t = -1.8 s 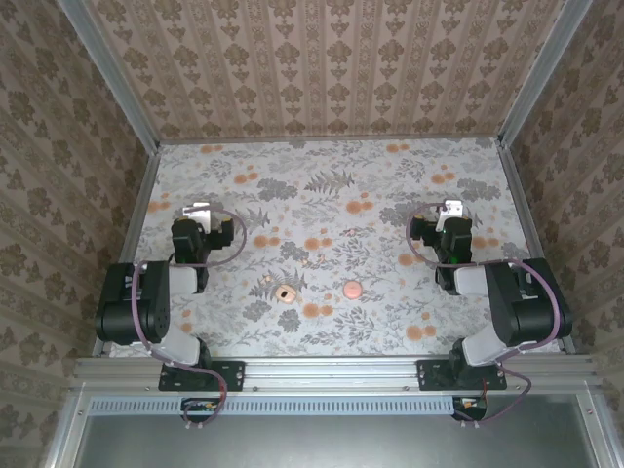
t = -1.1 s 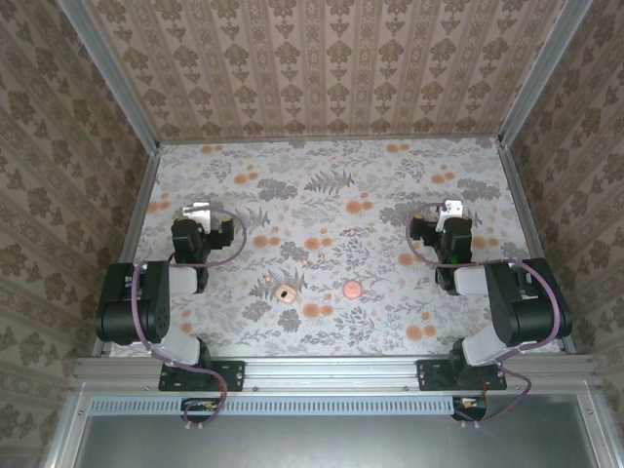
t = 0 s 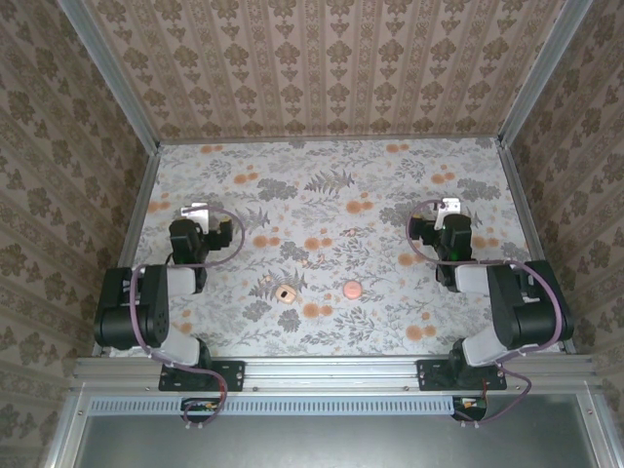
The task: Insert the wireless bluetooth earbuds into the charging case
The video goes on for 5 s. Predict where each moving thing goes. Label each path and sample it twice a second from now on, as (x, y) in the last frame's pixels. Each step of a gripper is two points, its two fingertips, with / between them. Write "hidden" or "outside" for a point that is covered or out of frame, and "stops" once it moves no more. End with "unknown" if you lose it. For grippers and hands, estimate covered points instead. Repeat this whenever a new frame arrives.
robot's left gripper: (189, 220)/(223, 220) (176, 208)/(211, 202) (221, 222)/(253, 222) (243, 232)/(272, 234) (247, 232)/(275, 235) (249, 231)/(277, 234) (268, 229)/(284, 231) (305, 245)/(315, 248) (318, 245)/(326, 246) (324, 246)/(328, 246) (314, 226)/(316, 226)
robot's right gripper: (417, 216)/(451, 216) (394, 211)/(427, 214) (360, 279)/(391, 281) (348, 283)/(374, 285) (342, 291)/(365, 292) (345, 293)/(362, 292) (334, 273)/(349, 267) (328, 258)/(340, 247) (323, 254)/(333, 241) (321, 255)/(331, 241) (324, 245)/(344, 227)

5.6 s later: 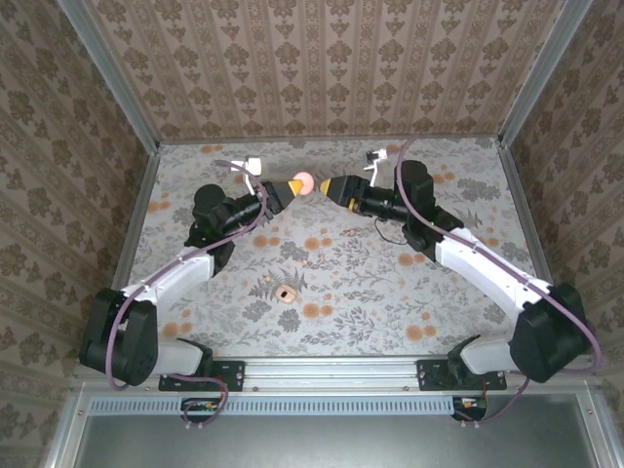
pink round charging case: (303, 183) (308, 181) (312, 182) (320, 182) (327, 181) (333, 200) (331, 214) (331, 216) (331, 215) (327, 216) (310, 215)
robot's left gripper: (299, 183)/(300, 183) (305, 181)/(305, 182) (307, 182)/(308, 182) (305, 180)/(306, 181) (295, 184)/(300, 187) (291, 193)/(298, 210) (326, 212)/(327, 225) (329, 217)/(329, 222) (329, 219)/(329, 222) (327, 220)/(327, 224) (307, 218)/(308, 222)
robot's right gripper: (323, 187)/(333, 192) (312, 177)/(317, 181) (310, 174)/(314, 178) (314, 176)/(315, 177) (327, 178)/(329, 178) (336, 196)/(338, 195) (331, 211)/(333, 209) (331, 212)/(333, 210) (332, 208)/(335, 204) (334, 202)/(339, 198) (348, 187)/(357, 186)

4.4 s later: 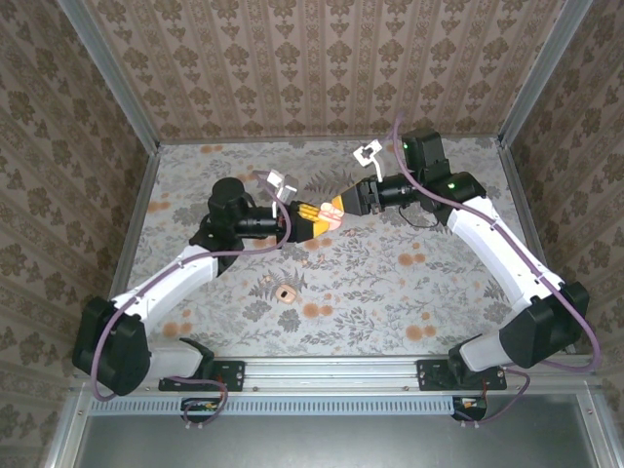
pink round charging case: (331, 216) (313, 215) (296, 218) (288, 224) (287, 227) (288, 228) (289, 230) (290, 231) (291, 232) stops
robot's left gripper: (327, 221)/(327, 224) (313, 218)/(314, 221) (289, 223)/(291, 227) (284, 230)/(287, 233) (284, 233)/(287, 236) (284, 233)/(287, 236) (286, 235)/(289, 238) (289, 237)/(292, 240) stops
robot's right gripper: (334, 202)/(339, 199) (344, 192)/(352, 189) (333, 217)/(345, 220) (319, 250)/(330, 250) (321, 255)/(331, 255) (320, 256)/(331, 255) (334, 240)/(347, 242) (339, 228)/(353, 231) (340, 229)/(353, 231) (340, 234)/(351, 235) (347, 240)/(358, 239)

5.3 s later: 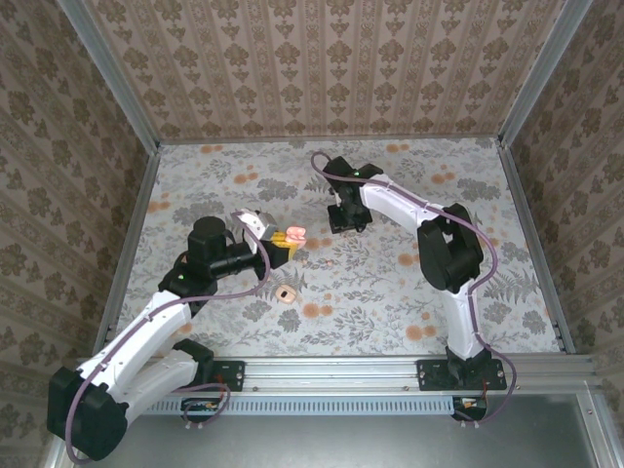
pink round charging case: (295, 237) (295, 237) (297, 238) (297, 239) (302, 232) (306, 225) (310, 220) stops
pink earbud: (349, 232) (347, 234) (347, 234) hidden hidden hidden hidden (313, 211) (313, 215) stops
robot's left gripper: (292, 241)/(294, 245) (292, 242)/(295, 245) (293, 242)/(295, 246) (294, 243)/(296, 246) (296, 238)/(298, 241) (301, 230)/(303, 234) (309, 223)/(311, 227) (311, 222)/(312, 226) (314, 226)/(315, 230) stops
robot's right gripper: (339, 230)/(350, 228) (338, 236)/(348, 233) (339, 238)/(347, 235) (342, 237)/(346, 235) (348, 227)/(351, 227) (347, 206)/(348, 206) (327, 198)/(328, 198) (317, 204)/(317, 204) (317, 213)/(317, 213) stops

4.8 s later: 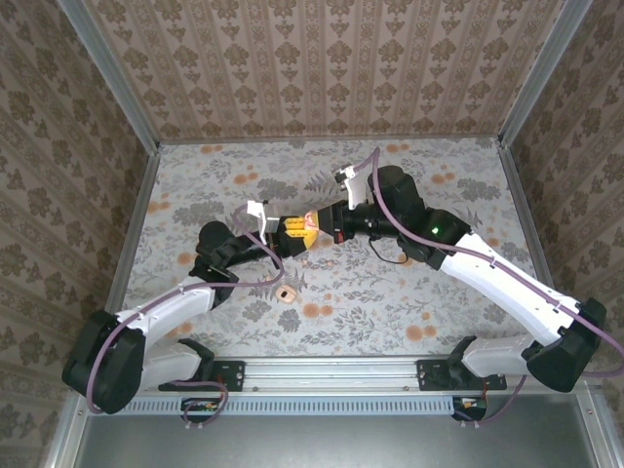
pink earbud: (311, 219) (311, 220) (312, 220) (313, 220) hidden hidden hidden (313, 225) (311, 226) (305, 227) (301, 229)
pink earbud: (330, 262) (330, 262) (330, 262) (330, 262) (330, 262) (330, 262) (330, 262) (330, 262) (330, 262) (334, 264) (355, 270)
robot's left gripper: (314, 227)/(315, 232) (314, 228)/(316, 233) (314, 227)/(316, 231) (315, 226)/(317, 230) (315, 229)/(317, 234) (315, 230)/(316, 234) (314, 230)/(316, 234) (314, 230)/(316, 234) (309, 228)/(311, 232) (302, 229)/(304, 233) (298, 232)/(301, 235)
robot's right gripper: (314, 216)/(314, 216) (315, 214)/(315, 214) (319, 215)/(325, 213) (318, 223)/(329, 220) (309, 226)/(323, 221) (310, 230)/(323, 225) (313, 228)/(319, 225) (320, 224)/(325, 223) (344, 225)/(350, 226) (353, 265)/(358, 266) (354, 270)/(362, 272)

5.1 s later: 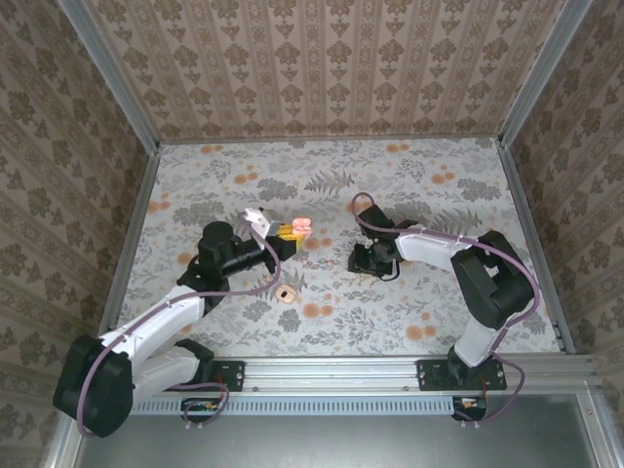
pink round charging case: (301, 227) (301, 227) (301, 227) (301, 227) (301, 224) (303, 219) (305, 216) stops
pink earbud: (300, 229) (300, 229) (300, 229) (300, 229) (300, 226) (302, 221) (304, 219) stops
pink earbud: (359, 271) (359, 271) (359, 271) (359, 271) (359, 271) hidden hidden (310, 213) stops
robot's left gripper: (298, 232)/(301, 236) (298, 232)/(301, 235) (298, 232)/(301, 236) (298, 232)/(301, 236) (297, 231)/(300, 235) (304, 225)/(306, 228) (307, 222)/(310, 226) (305, 220)/(308, 225) stops
robot's right gripper: (354, 269)/(365, 271) (356, 255)/(368, 256) (354, 266)/(366, 266) (358, 270)/(365, 270) (356, 255)/(361, 255) (334, 209)/(338, 209) (309, 204)/(313, 204) stops

